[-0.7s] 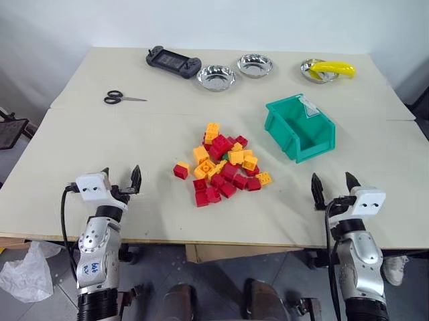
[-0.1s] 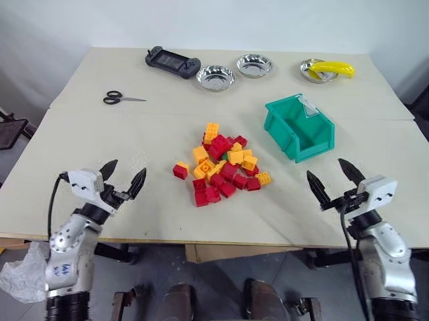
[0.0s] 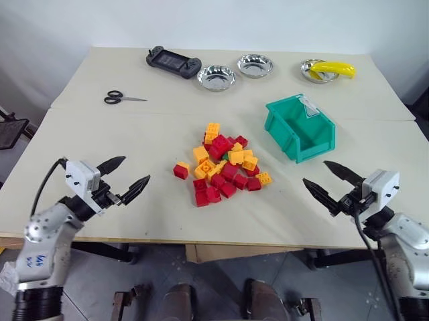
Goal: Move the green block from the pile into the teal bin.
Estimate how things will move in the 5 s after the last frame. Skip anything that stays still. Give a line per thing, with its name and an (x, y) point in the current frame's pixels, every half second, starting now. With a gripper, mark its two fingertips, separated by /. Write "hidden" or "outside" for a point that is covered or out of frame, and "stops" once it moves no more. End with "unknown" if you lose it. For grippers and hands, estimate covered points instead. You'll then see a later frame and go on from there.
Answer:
green block: (226, 157) hidden hidden (223, 155) (221, 160) (218, 165) (217, 165) (220, 164) (237, 145) (269, 116) (287, 118)
large red block: (221, 144) (222, 140) (223, 136) (247, 113) (251, 111) stops
yellow block: (235, 157) (241, 148) (247, 139) hidden hidden hidden (261, 136) stops
yellow block: (249, 162) hidden hidden (274, 154) hidden hidden (276, 155) stops
red block: (229, 171) (226, 171) (224, 171) (221, 171) (218, 174) (215, 177) stops
flat yellow block: (217, 169) (214, 169) (212, 169) (209, 169) (206, 172) (204, 176) stops
hollow yellow block: (204, 169) (202, 169) (199, 169) (196, 170) (197, 170) (198, 170) (195, 171) (197, 167) (199, 165) (193, 170) (193, 170)
left gripper: (125, 156)/(150, 175) (145, 162)/(166, 184) (164, 167)/(181, 193) (170, 165)/(186, 193) (167, 168)/(183, 195) (164, 171)/(179, 198) (163, 173)/(178, 200) (164, 174)/(179, 200) (171, 167)/(186, 194) (184, 147)/(202, 173) (174, 143)/(195, 166)
right gripper: (303, 179)/(323, 161) (261, 169)/(270, 152) (219, 158)/(218, 142) (231, 160)/(223, 143) (222, 160)/(225, 143) (212, 159)/(227, 143) (200, 165)/(218, 150) (203, 166)/(216, 155) (223, 142)/(235, 135) (261, 108)/(278, 100) (284, 125)/(302, 112)

